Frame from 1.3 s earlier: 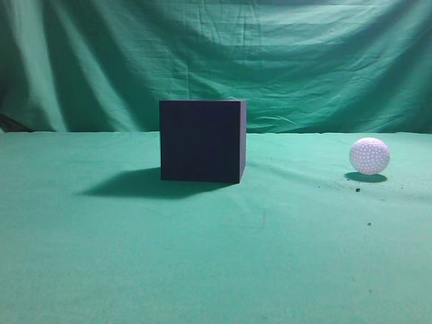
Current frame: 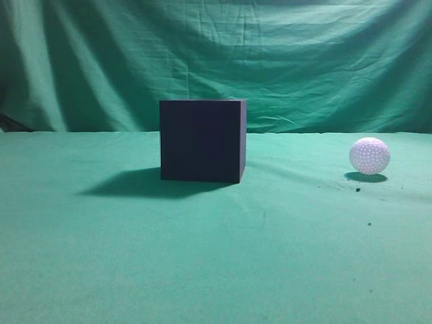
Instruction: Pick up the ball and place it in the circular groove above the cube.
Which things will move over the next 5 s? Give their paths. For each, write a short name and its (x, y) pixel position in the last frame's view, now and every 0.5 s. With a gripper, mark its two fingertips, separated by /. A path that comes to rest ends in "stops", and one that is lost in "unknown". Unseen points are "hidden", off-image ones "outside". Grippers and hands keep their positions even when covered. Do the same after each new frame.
white dimpled ball: (369, 156) (369, 156) (369, 156) (369, 156) (369, 156) (365, 154) (285, 103) (208, 56) (207, 84) (207, 100) (207, 100)
robot's right gripper: outside outside outside (419, 79)/(419, 79) (354, 128)/(382, 125) (343, 164)/(368, 161) (308, 80)/(328, 83) (191, 60)/(211, 64) (185, 88)/(212, 91) (203, 15)/(221, 20) outside

